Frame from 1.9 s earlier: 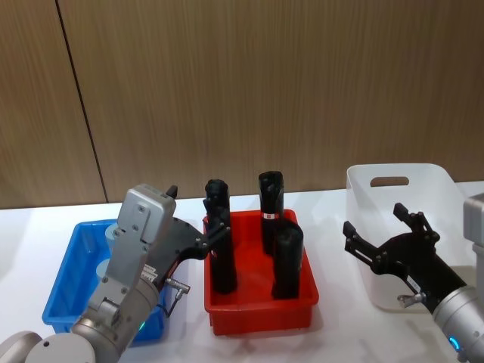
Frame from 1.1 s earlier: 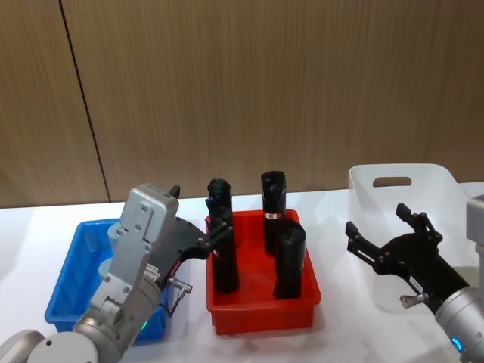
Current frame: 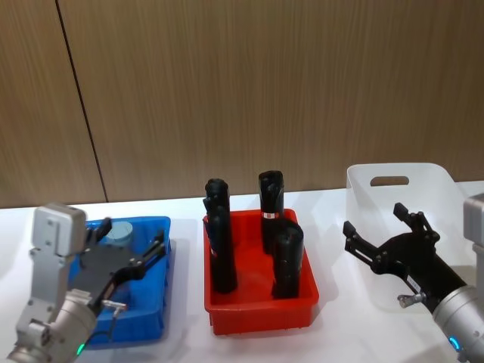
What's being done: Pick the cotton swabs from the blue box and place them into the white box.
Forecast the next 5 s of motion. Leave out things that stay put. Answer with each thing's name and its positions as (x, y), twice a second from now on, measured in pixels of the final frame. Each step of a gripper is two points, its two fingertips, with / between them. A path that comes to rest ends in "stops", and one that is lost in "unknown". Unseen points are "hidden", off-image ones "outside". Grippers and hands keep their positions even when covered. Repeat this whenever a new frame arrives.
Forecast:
cotton swab jar with blue lid: (115, 284) (115, 284) (115, 284) (115, 284) (115, 284) (115, 284) (117, 283) (122, 275) (134, 245) (149, 222) (173, 215)
robot's left gripper: (110, 226)/(160, 237) (85, 250)/(132, 255) (76, 268)/(121, 269) (74, 273)/(117, 272) (85, 275)/(126, 275) (92, 279)/(132, 279) (101, 281)/(129, 281) (105, 273)/(131, 275) (113, 240)/(140, 247) (127, 215)/(154, 226) (153, 207)/(177, 220)

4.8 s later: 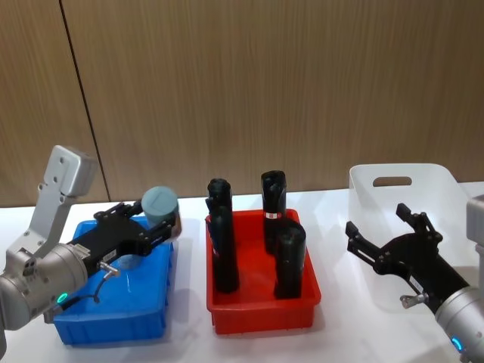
cotton swab jar with blue lid: (163, 214) (189, 216) (214, 228) (229, 248) (227, 258) (223, 261) (220, 262) stops
robot's left gripper: (141, 209)/(167, 222) (170, 208)/(192, 223) (196, 217)/(213, 235) (214, 234)/(224, 257) (210, 243)/(218, 268) (204, 246)/(212, 271) stops
robot's right gripper: (348, 223)/(396, 206) (348, 223)/(396, 206) (348, 223)/(396, 206) (348, 223)/(396, 206) (348, 223)/(396, 206) (345, 224)/(394, 205) (331, 236)/(376, 208) (311, 259)/(348, 221) (289, 279)/(316, 234) (264, 289)/(286, 240) (246, 293)/(266, 243)

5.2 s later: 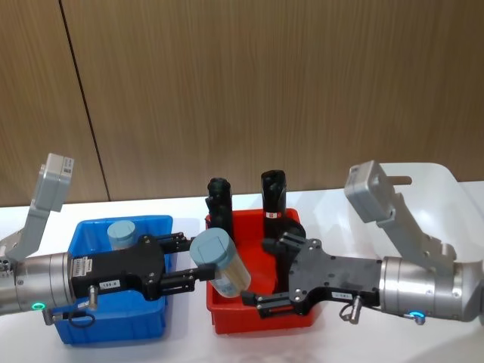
cotton swab jar with blue lid: (220, 262) (219, 262) (217, 263) (216, 264) (215, 265) (218, 268) (220, 272) (230, 266) (274, 233) (327, 192) (373, 182)
robot's right gripper: (240, 294)/(260, 244) (220, 299)/(239, 248) (206, 300)/(225, 249) (200, 299)/(218, 248) (200, 293)/(220, 244) (199, 289)/(215, 250) (202, 288)/(213, 256) (213, 282)/(225, 251) (256, 244)/(271, 216) (309, 199)/(329, 177) (358, 175)/(381, 158)

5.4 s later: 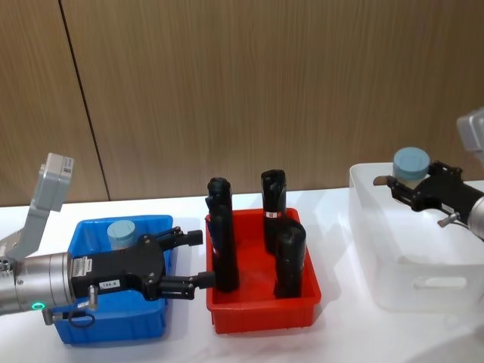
cotton swab jar with blue lid: (409, 175) (393, 230) (383, 242) stops
robot's left gripper: (199, 240)/(210, 280) (199, 240)/(210, 280) (199, 240)/(210, 280) (200, 240)/(213, 279) (206, 237)/(227, 274) (208, 231)/(236, 266) (205, 223)/(239, 256) (200, 214)/(239, 244) (190, 204)/(234, 231) (177, 195)/(226, 218) (175, 193)/(224, 216)
robot's right gripper: (388, 177)/(412, 162) (395, 189)/(424, 173) (390, 195)/(427, 173) (385, 197)/(423, 175) (369, 207)/(408, 185) (355, 216)/(397, 195) (348, 221)/(395, 202) stops

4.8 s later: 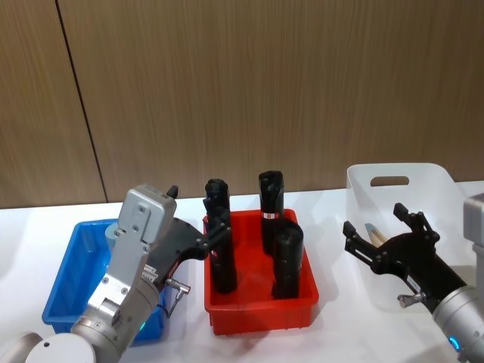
black garbage bag roll: (287, 259) (287, 259) (287, 259) (287, 259) (287, 259) (287, 259) (288, 257) (288, 253) (288, 248) (310, 222) (345, 182)
robot's right gripper: (348, 223)/(396, 206) (347, 223)/(395, 206) (334, 230)/(379, 211) (312, 240)/(350, 220) (292, 246)/(326, 226) (275, 248)/(308, 227) (267, 247)/(299, 226) (272, 243)/(289, 231) (273, 233)/(289, 222) (288, 194)/(306, 184) (331, 144)/(352, 134)

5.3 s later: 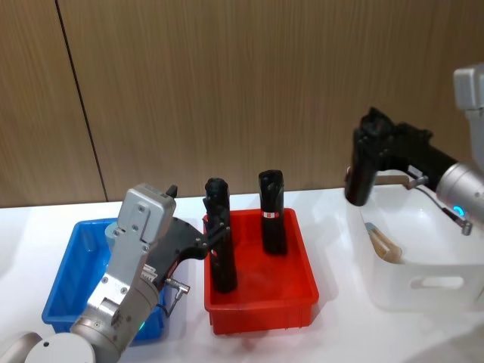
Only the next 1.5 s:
black garbage bag roll: (367, 157) (396, 162) (415, 213) (421, 256)
robot's right gripper: (360, 130)/(381, 121) (390, 132)/(411, 125) (398, 148)/(425, 140) (396, 156)/(437, 145)

